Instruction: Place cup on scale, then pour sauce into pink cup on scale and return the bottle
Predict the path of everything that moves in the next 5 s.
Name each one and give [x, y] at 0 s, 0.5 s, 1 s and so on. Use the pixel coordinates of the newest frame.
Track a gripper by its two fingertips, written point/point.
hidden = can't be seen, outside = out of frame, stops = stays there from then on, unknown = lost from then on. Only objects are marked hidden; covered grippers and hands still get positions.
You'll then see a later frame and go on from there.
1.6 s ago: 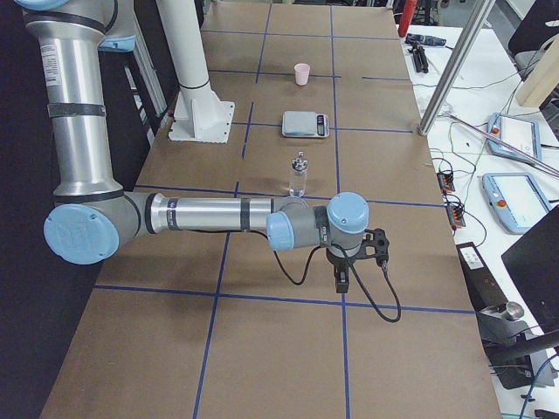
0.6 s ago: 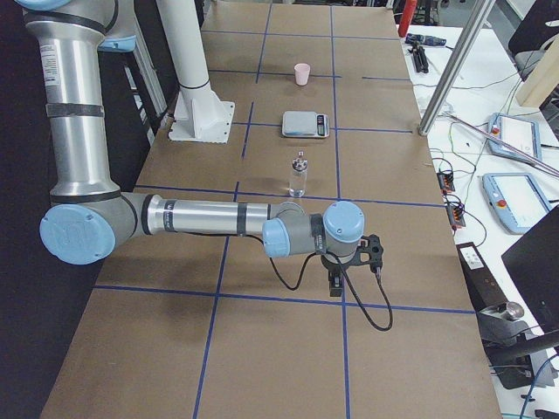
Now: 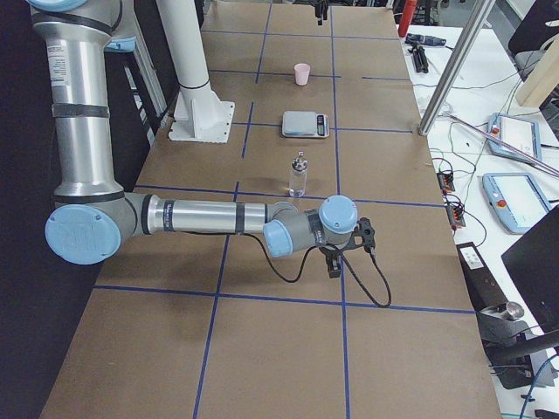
pink cup: [302, 74] [302, 74] [302, 74] [302, 74] [302, 74] [302, 79] [303, 91] [304, 103] [302, 112] stops
robot's left gripper: [325, 21]/[320, 26] [313, 46]/[312, 51] [306, 58]/[305, 64] [302, 63]/[301, 69] [301, 68]/[301, 69] [302, 72]/[303, 72] [303, 91]/[303, 92] [305, 99]/[305, 100] [301, 105]/[301, 106] stops
robot's right gripper: [326, 242]/[331, 270] [329, 232]/[335, 259] [330, 230]/[335, 257] [329, 233]/[334, 260] [328, 235]/[333, 262] [327, 233]/[332, 260] [328, 230]/[332, 257] stops

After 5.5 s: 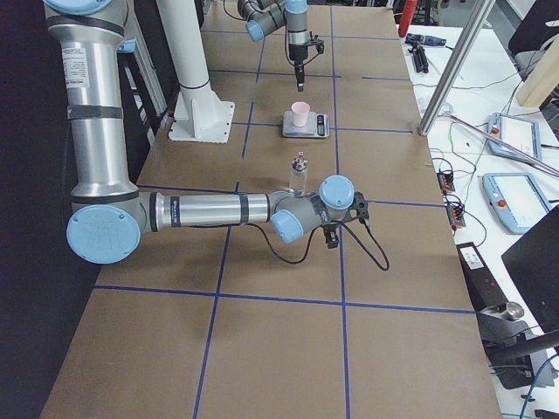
robot's left gripper: [300, 90]/[301, 93] [314, 75]/[315, 78] [322, 69]/[323, 72] stops
robot's right gripper: [322, 216]/[328, 241] [302, 200]/[310, 223] [282, 185]/[289, 207] [278, 178]/[284, 198] [281, 177]/[286, 195] [287, 172]/[291, 190] [291, 172]/[294, 190] [292, 173]/[295, 190] [293, 173]/[296, 190] [297, 174]/[300, 191] [300, 176]/[303, 194]

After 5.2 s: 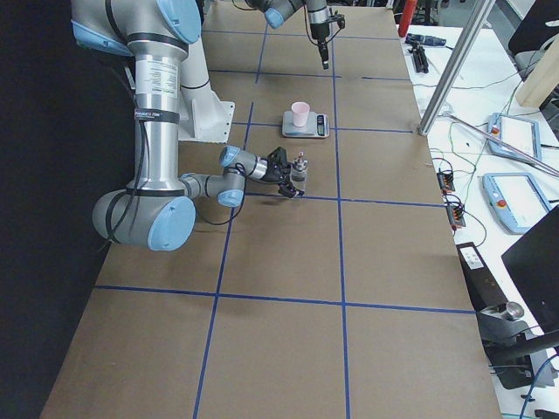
clear glass sauce bottle: [298, 177] [300, 177] [301, 174] [303, 170] [306, 152] [311, 131] [312, 120] stops
robot's left gripper: [325, 67]/[326, 70] [325, 67]/[326, 70] [325, 67]/[326, 70] [325, 66]/[326, 69] [326, 62]/[327, 65] [331, 53]/[331, 56] [334, 47]/[334, 50] stops
robot's right gripper: [301, 176]/[303, 194] [303, 177]/[305, 194] [305, 180]/[307, 192] [310, 176]/[312, 188] [313, 154]/[315, 162] [318, 136]/[320, 141] [318, 135]/[322, 136] [317, 135]/[321, 132] [314, 135]/[320, 129] [316, 135]/[322, 127] [317, 136]/[323, 125]

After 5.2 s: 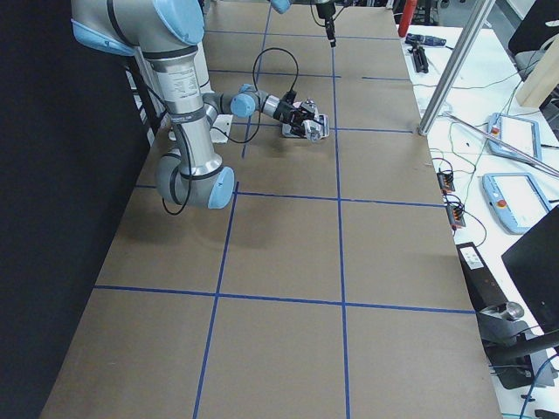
clear glass sauce bottle: [312, 121] [312, 120] [312, 120] [312, 119] [313, 118] [313, 118] [310, 118] [307, 118] [304, 119] [302, 127] [301, 152]
robot's right gripper: [317, 136]/[323, 125] [317, 135]/[322, 123] [318, 134]/[323, 120] [319, 132]/[325, 117] [320, 131]/[325, 116] [320, 130]/[325, 116] [320, 126]/[325, 112] [317, 131]/[322, 120] [311, 134]/[315, 131] [309, 141]/[310, 146] [310, 158]/[308, 168]

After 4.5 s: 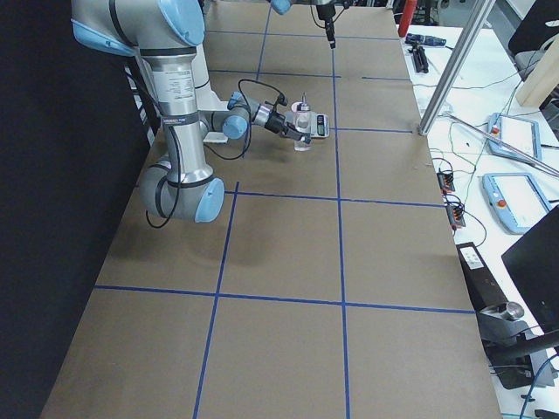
clear glass sauce bottle: [302, 126] [301, 151] [301, 162] [299, 170] [299, 176] stops
robot's right gripper: [309, 141]/[310, 146] [310, 157]/[308, 167] [309, 171]/[307, 183] [308, 178]/[306, 190] [306, 182]/[304, 193] [306, 181]/[303, 193] [305, 181]/[303, 193] [305, 182]/[303, 194] [303, 179]/[300, 196] [300, 175]/[297, 192] [292, 174]/[290, 191]

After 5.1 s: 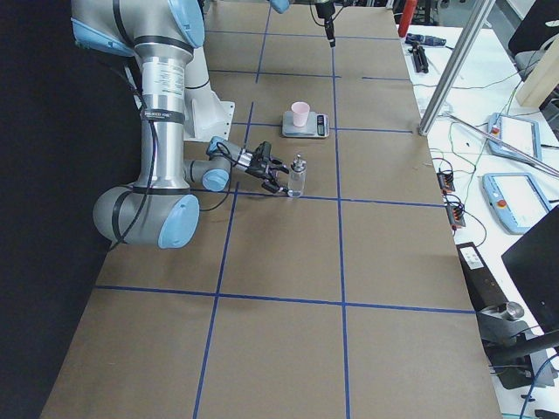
robot's left gripper: [333, 44]/[333, 48] [333, 44]/[333, 48] [333, 44]/[333, 48] [332, 44]/[331, 48] [330, 42]/[328, 47] [339, 22]/[337, 26] outside/[339, 1] outside/[328, 2] outside/[328, 3] outside outside
robot's right gripper: [291, 174]/[289, 191] [282, 177]/[280, 194] [273, 185]/[272, 202] [274, 205]/[276, 223] [291, 226]/[294, 247] [333, 250]/[341, 276] [343, 253]/[351, 284] [338, 255]/[344, 287] [334, 258]/[340, 290] [327, 264]/[334, 296] [319, 265]/[330, 295]

